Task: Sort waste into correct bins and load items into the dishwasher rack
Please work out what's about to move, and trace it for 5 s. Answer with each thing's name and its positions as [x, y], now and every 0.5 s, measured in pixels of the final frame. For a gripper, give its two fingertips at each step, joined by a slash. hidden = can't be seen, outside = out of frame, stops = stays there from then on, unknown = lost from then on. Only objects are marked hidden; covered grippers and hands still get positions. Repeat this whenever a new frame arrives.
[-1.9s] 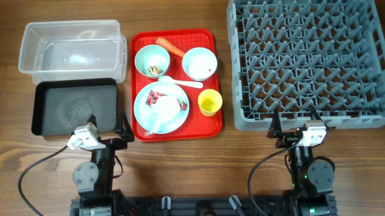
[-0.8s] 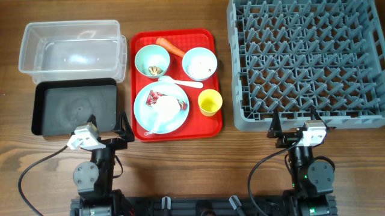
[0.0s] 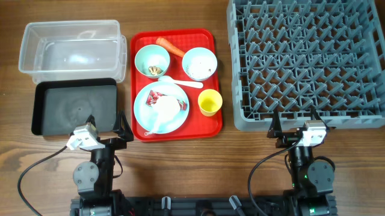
green bowl: [152, 61] [152, 61] [152, 61] [152, 61] [152, 61] [152, 61] [152, 61] [151, 62] [130, 67] [91, 86] [70, 92]
brown food scrap: [155, 70] [155, 70] [155, 70] [155, 70] [155, 70] [155, 70] [154, 70] [152, 71] [129, 75] [87, 92] hidden
robot's left gripper: [92, 116]/[120, 110] [99, 114]/[127, 111] [104, 95]/[133, 99] [136, 52]/[161, 49] [156, 55]/[184, 56] [159, 54]/[174, 55] [167, 61]/[170, 61] [167, 61]/[167, 61] [157, 56]/[157, 56] [95, 77]/[95, 77] [69, 79]/[69, 79]
robot's right gripper: [276, 108]/[310, 107] [260, 112]/[293, 102] [254, 109]/[286, 91] [242, 69]/[271, 58] [233, 64]/[260, 58] [234, 68]/[257, 65] stops

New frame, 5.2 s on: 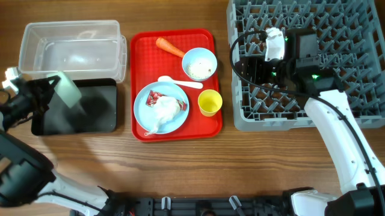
green bowl: [66, 89] [93, 70] [120, 52] [138, 43] [145, 52] [151, 60] [152, 61] [152, 61] [150, 63] [148, 66] [148, 62]
robot's left gripper: [59, 78]/[59, 78] [59, 78]/[59, 78] [81, 48]/[81, 48] [166, 51]/[166, 51] [162, 60]/[169, 61] [142, 56]/[156, 54] [91, 45]/[111, 34] [92, 46]/[112, 36] [92, 48]/[111, 38] [87, 50]/[108, 39] [85, 51]/[109, 38]
robot's right gripper: [236, 67]/[258, 64] [236, 68]/[260, 65] [236, 67]/[261, 64] [236, 67]/[261, 64] [236, 67]/[261, 64] [221, 50]/[245, 44] [165, 42]/[187, 41] [153, 65]/[170, 65] [158, 69]/[170, 70] [162, 68]/[165, 68] [163, 66]/[163, 66]

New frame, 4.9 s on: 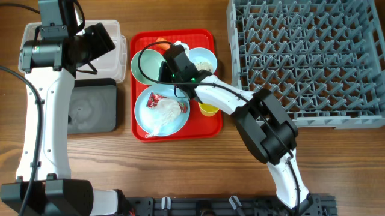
green bowl: [148, 66] [146, 48] [233, 1] [260, 2] [288, 3] [286, 4] [279, 8] [268, 16] [262, 20] hidden [260, 20]
robot's left gripper: [85, 51]/[108, 39] [84, 51]/[110, 38] [83, 51]/[110, 37] [83, 51]/[110, 37] [83, 51]/[110, 37] [82, 52]/[111, 37] [82, 51]/[111, 35] [82, 51]/[111, 35] [83, 54]/[112, 39] [140, 61]/[169, 58] [165, 61]/[189, 61]
robot's right gripper: [164, 68]/[164, 68] [167, 44]/[167, 44] outside outside outside outside outside [249, 7]/outside outside [240, 26]/[278, 19] [243, 40]/[276, 40]

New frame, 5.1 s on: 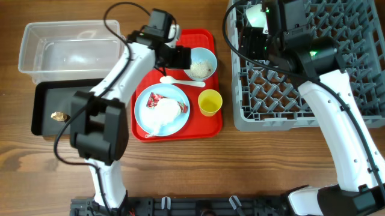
light blue bowl: [200, 64] [200, 64] [200, 64] [188, 68] [184, 68] [182, 68] [179, 68] [179, 68] [179, 68] hidden hidden
white rice: [199, 69] [199, 69] [199, 69] [187, 73] [184, 74] [181, 73] [179, 73] [179, 73] [179, 73] hidden hidden
white plastic spoon: [182, 82] [182, 82] [182, 82] [179, 86] [178, 87] stops
robot's left gripper: [169, 62]/[191, 63] [176, 63]/[190, 64] [176, 64]/[188, 65] [157, 69]/[173, 70] [139, 58]/[159, 58] [111, 51]/[137, 43] [116, 53]/[139, 45] [181, 57]/[202, 62] [193, 68]/[208, 74] [195, 69]/[198, 70] [187, 65]/[187, 65]
robot's right gripper: [244, 40]/[276, 40] [244, 40]/[275, 41] [244, 40]/[275, 41] [242, 40]/[273, 41] [209, 35]/[231, 35] [192, 57]/[209, 58] [192, 54]/[209, 56] [258, 7]/[278, 15] [261, 17]/[282, 24] [262, 19]/[284, 25] [262, 20]/[285, 27]

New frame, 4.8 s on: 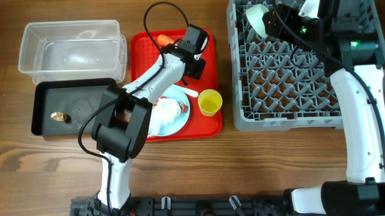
light blue bowl: hidden [162, 61] [126, 83] [109, 96] [90, 96] [79, 95] [79, 93] [79, 92] [81, 94] [107, 68] [148, 57]
white rice: hidden hidden [126, 91] hidden hidden [74, 107] [76, 113] [79, 114] [81, 114] stops
robot's left gripper: [190, 66]/[190, 66] [180, 61]/[180, 61] [147, 76]/[147, 76] [120, 84]/[120, 84] [86, 89]/[86, 89] [73, 82]/[73, 82] [69, 84]/[69, 84] [66, 84]/[66, 84] [68, 85]/[68, 85] [92, 67]/[92, 67] [173, 53]/[173, 53]
robot's right gripper: [262, 19]/[284, 26] [262, 21]/[285, 28] [262, 24]/[285, 31] [262, 27]/[285, 33] [262, 28]/[285, 34] stops

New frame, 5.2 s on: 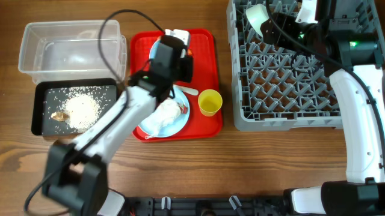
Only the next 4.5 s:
light blue bowl: [167, 55] [165, 61] [165, 61] [165, 61] [165, 61] [165, 60] [171, 47] [211, 45] [251, 43] [291, 40]
robot's left gripper: [183, 58]/[183, 58] [180, 63]/[181, 64] [159, 57]/[178, 58] [76, 73]/[97, 57] [76, 77]/[96, 61] [76, 77]/[96, 61] [78, 79]/[100, 62] [81, 77]/[102, 60] [82, 77]/[102, 57] [90, 79]/[109, 60]
robot's right gripper: [260, 29]/[285, 34] [260, 28]/[285, 33] [242, 10]/[265, 13] [167, 42]/[185, 45] [174, 53]/[189, 57] [180, 62]/[180, 63] [192, 48]/[192, 48] [294, 37]/[294, 37] [313, 32]/[313, 32] [298, 27]/[298, 27]

